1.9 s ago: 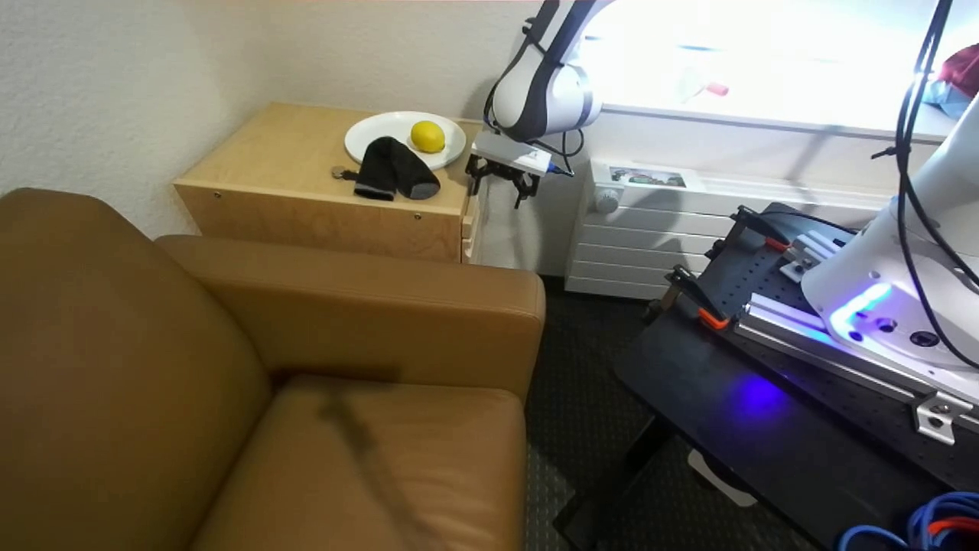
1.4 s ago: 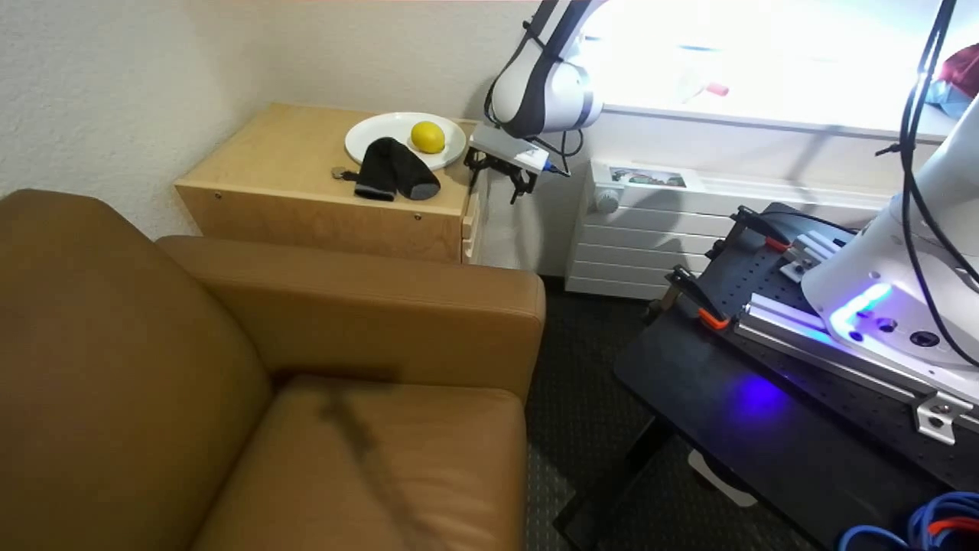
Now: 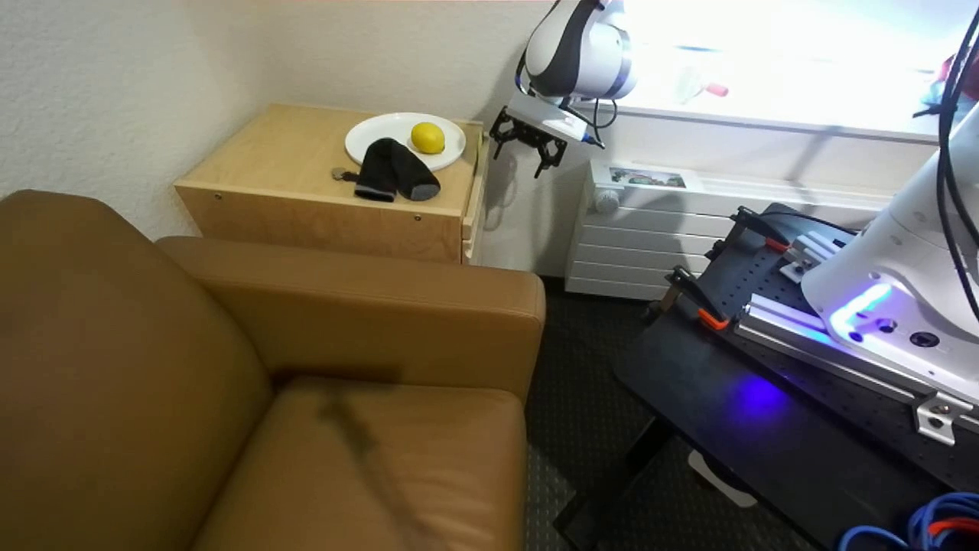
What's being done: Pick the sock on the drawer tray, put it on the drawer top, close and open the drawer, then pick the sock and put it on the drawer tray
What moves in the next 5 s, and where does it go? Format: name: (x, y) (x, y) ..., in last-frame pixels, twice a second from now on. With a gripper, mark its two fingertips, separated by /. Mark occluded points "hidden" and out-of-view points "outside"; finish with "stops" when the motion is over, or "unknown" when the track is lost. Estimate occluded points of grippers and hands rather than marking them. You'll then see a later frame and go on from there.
gripper: (534, 174)/(497, 157) (522, 198)/(485, 183) (510, 206)/(472, 190) (509, 207)/(472, 191) (508, 211)/(471, 195) (513, 210)/(476, 195) (535, 198)/(499, 186) (524, 182)/(487, 167) (520, 182)/(482, 166) (515, 194)/(478, 179) (518, 194)/(481, 180)

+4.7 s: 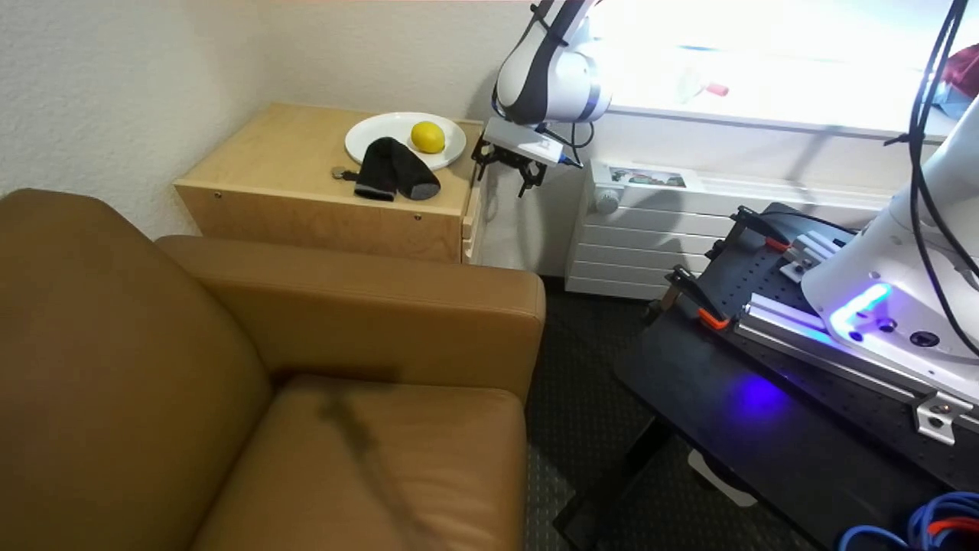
gripper: (518, 194)/(481, 179) (519, 199)/(481, 184) (509, 205)/(472, 190) (510, 206)/(473, 192) (518, 202)/(481, 190) (546, 189)/(510, 179) (534, 195)/(497, 185) (519, 197)/(481, 187) stops

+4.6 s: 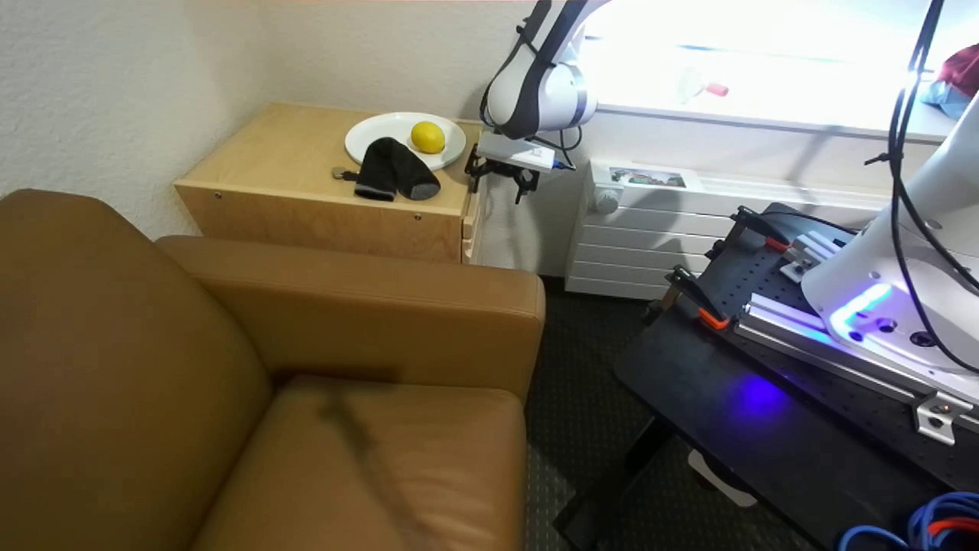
gripper: (514, 201)/(476, 191) (518, 197)/(481, 188) (547, 197)/(511, 189) (544, 199)/(508, 190) (524, 205)/(486, 195) (516, 197)/(478, 187) stops

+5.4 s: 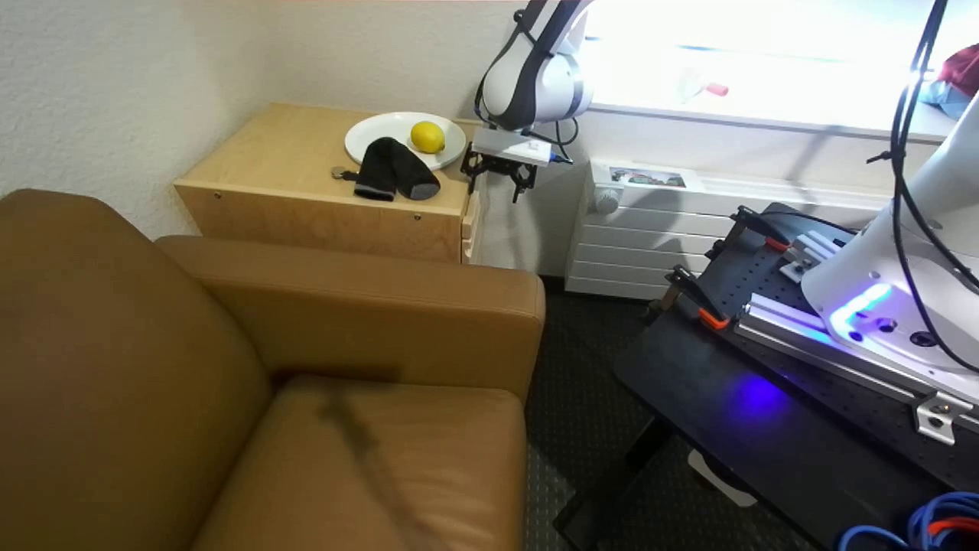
gripper: (512, 200)/(473, 191) (517, 199)/(478, 193) (534, 199)/(497, 193) (527, 195)/(489, 186) (528, 201)/(488, 195) (523, 204)/(483, 197) (514, 214)/(474, 207) (512, 213)/(473, 203) (510, 210)/(471, 198) (515, 206)/(476, 197) (516, 203)/(477, 196)

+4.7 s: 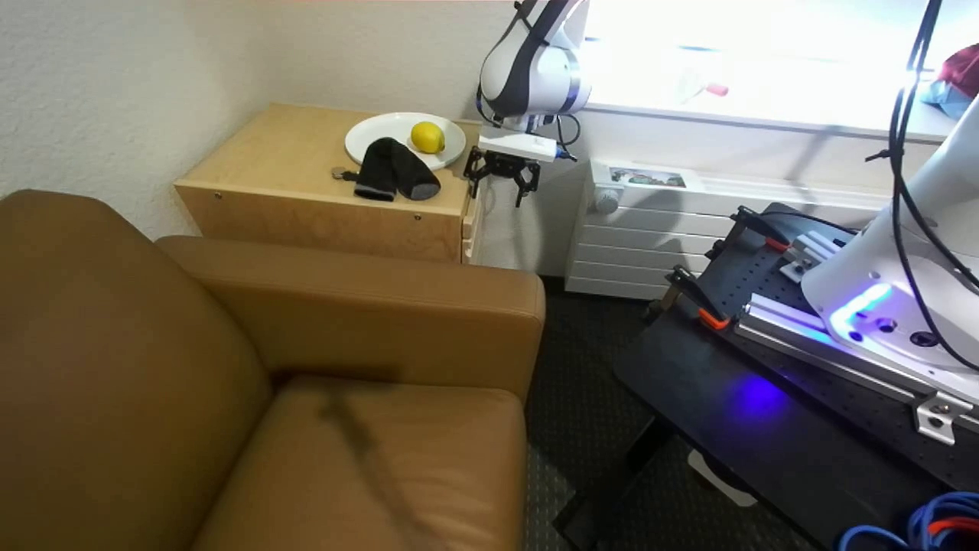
gripper: (515, 204)/(476, 197) (522, 198)/(483, 193) (579, 207)/(543, 205) (555, 191)/(517, 187) (535, 186)/(495, 180) (519, 194)/(479, 189) stops

